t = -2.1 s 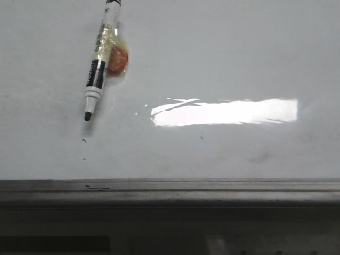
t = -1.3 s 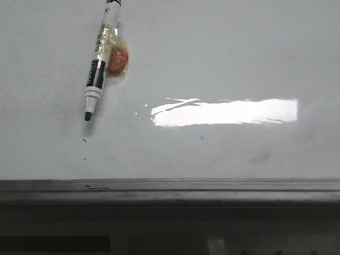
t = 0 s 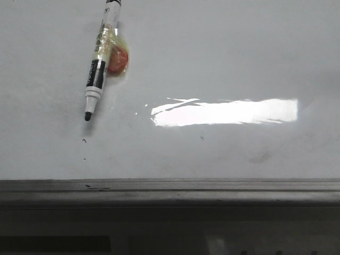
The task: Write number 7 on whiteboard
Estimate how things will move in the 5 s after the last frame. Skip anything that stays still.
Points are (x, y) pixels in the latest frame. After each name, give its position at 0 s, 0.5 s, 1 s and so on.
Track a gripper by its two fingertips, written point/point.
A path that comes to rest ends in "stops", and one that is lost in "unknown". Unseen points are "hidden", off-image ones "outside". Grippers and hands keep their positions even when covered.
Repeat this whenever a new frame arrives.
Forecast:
black and white marker with taped red magnet: (103, 57) (103, 57) (103, 57) (104, 58) (107, 59) (114, 55) (149, 59) (154, 43) (156, 28) (158, 14) (152, 7)
left black gripper: outside outside (74, 57)/(39, 79) (119, 78)/(82, 89) (113, 92)/(88, 89) (104, 130)/(80, 109) (128, 184)/(102, 127) (140, 162)/(110, 107) (149, 136)/(114, 85) (159, 110)/(119, 63) (169, 73)/(127, 37)

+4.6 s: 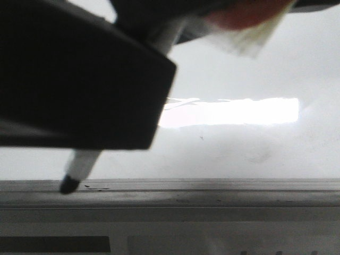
black and white marker with taped red magnet: (158, 11) (151, 6) (176, 3) hidden hidden hidden (215, 16) (233, 15) (248, 32) (253, 74) (186, 17)
left black gripper: (160, 105)/(120, 58) (171, 64)/(129, 32) (178, 40)/(135, 16) outside outside outside outside outside outside outside outside
right black gripper: (122, 16)/(167, 32) outside outside outside outside outside (192, 13)/(211, 13) (211, 12)/(230, 12) (223, 33)/(242, 31) (219, 86)/(240, 78) outside

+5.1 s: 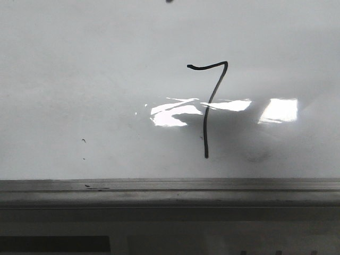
black and white marker with taped red magnet: (169, 1) (132, 6) (138, 4) (142, 4) (141, 6) (138, 15) (129, 34) (120, 53) (109, 83) (102, 87) (101, 88)
left black gripper: outside outside outside (165, 87)/(121, 49) (166, 95)/(121, 54) (160, 102)/(117, 63) (147, 103)/(111, 75) (134, 105)/(105, 87) (126, 119)/(97, 112) (133, 111)/(91, 114) (80, 57)/(44, 60)

